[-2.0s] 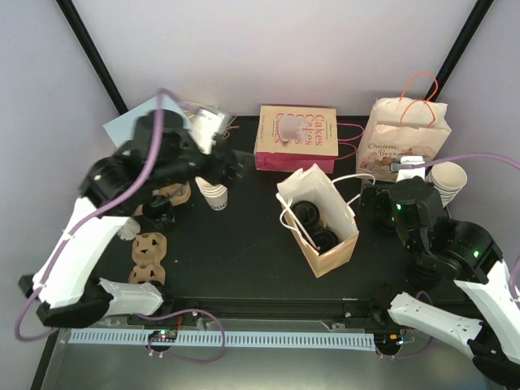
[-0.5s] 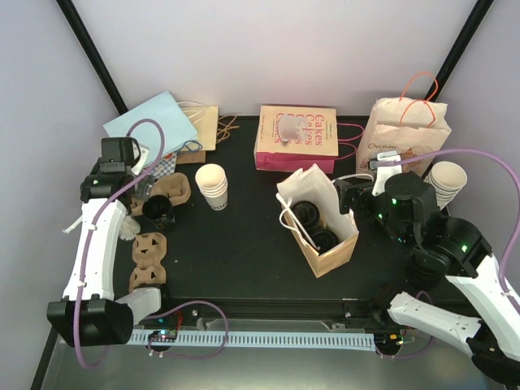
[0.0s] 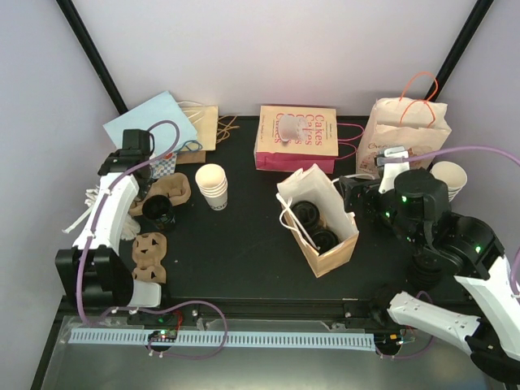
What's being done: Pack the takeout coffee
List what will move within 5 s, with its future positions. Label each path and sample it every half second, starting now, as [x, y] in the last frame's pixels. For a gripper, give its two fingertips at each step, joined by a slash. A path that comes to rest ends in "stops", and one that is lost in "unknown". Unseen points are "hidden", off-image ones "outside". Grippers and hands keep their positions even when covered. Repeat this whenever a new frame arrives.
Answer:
white wrapped straw: [88, 213] [88, 213] [88, 207] [88, 202] hidden hidden hidden [237, 170] [267, 187] [298, 204] [319, 216]
robot's left gripper: [107, 172]/[134, 187] [110, 175]/[118, 180] [114, 176]/[114, 176] [108, 157]/[108, 158] [133, 113]/[133, 113] [201, 102]/[201, 102] [193, 133]/[193, 135] [229, 144]/[229, 145] [290, 145]/[290, 146] [331, 179]/[331, 179] [329, 168]/[339, 197]
robot's right gripper: [341, 178]/[379, 171] [339, 178]/[377, 170] [340, 179]/[378, 170] [341, 181]/[379, 172] [340, 181]/[378, 173] [345, 179]/[384, 171] [349, 175]/[389, 170] [353, 176]/[393, 172] stops

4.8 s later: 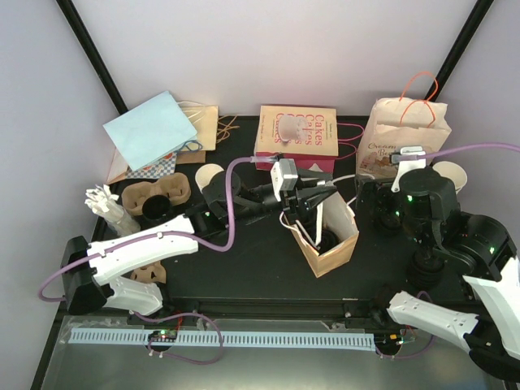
brown paper bag with white handles: [318, 221] [318, 221] [318, 221] [313, 220] [300, 217] [287, 213] [277, 211] [272, 210] [279, 212] stops
robot's left gripper: [332, 176]/[335, 188] [316, 156]/[336, 186] [269, 181]/[292, 193] [275, 205]/[291, 211] [288, 210]/[288, 210] [258, 185]/[258, 185] [237, 173]/[237, 173] [234, 165]/[234, 165] [226, 162]/[243, 164] [189, 157]/[218, 165] [176, 195]/[206, 204]
robot's right gripper: [357, 176]/[398, 173] [344, 183]/[383, 180] [354, 181]/[384, 184] [356, 185]/[370, 187] [357, 185]/[357, 185] [330, 179]/[330, 179] [313, 172]/[313, 172] [303, 167]/[303, 167] [292, 162]/[314, 159] [318, 157]/[351, 149] [344, 187]/[378, 180]

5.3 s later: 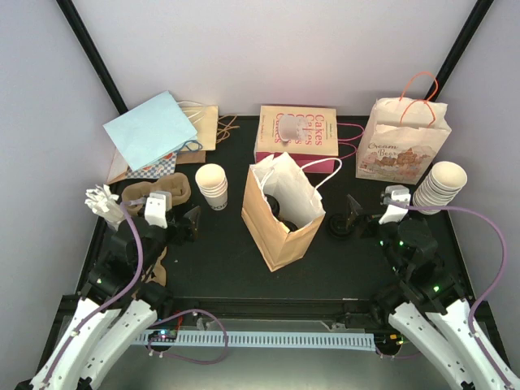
open black cup: hidden hidden hidden hidden [159, 212] [159, 212] [159, 212] [159, 212] [160, 212] [164, 211] [171, 212]
robot's left gripper: [168, 203]/[199, 208] [168, 203]/[200, 206] [150, 195]/[182, 193] [151, 191]/[183, 188] [145, 186]/[178, 184] [134, 195]/[165, 182] [134, 214]/[155, 201] [138, 219]/[151, 207] [146, 218]/[155, 209] [150, 224]/[156, 217] [158, 224]/[159, 223]
robot's right gripper: [348, 197]/[381, 193] [345, 205]/[379, 201] [344, 199]/[377, 196] [354, 190]/[385, 191] [354, 181]/[385, 182] [358, 178]/[389, 179] stops

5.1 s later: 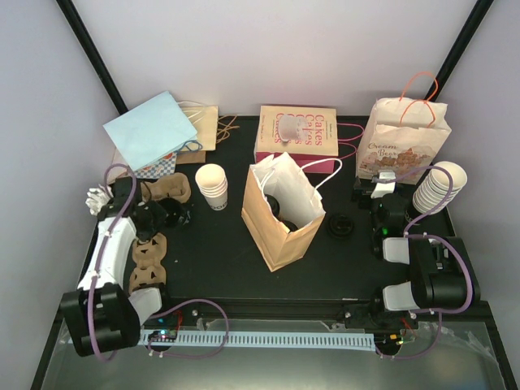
open black cup: [173, 212] [204, 221] [207, 227] stops
robot's left gripper: [163, 224]/[164, 223] [192, 230]/[193, 229] [192, 236]/[201, 229] [179, 222]/[197, 211] [134, 211]/[161, 195] [146, 199]/[175, 192] [150, 189]/[179, 184] [158, 180]/[186, 181] [163, 177]/[192, 180] [163, 178]/[192, 181] unknown

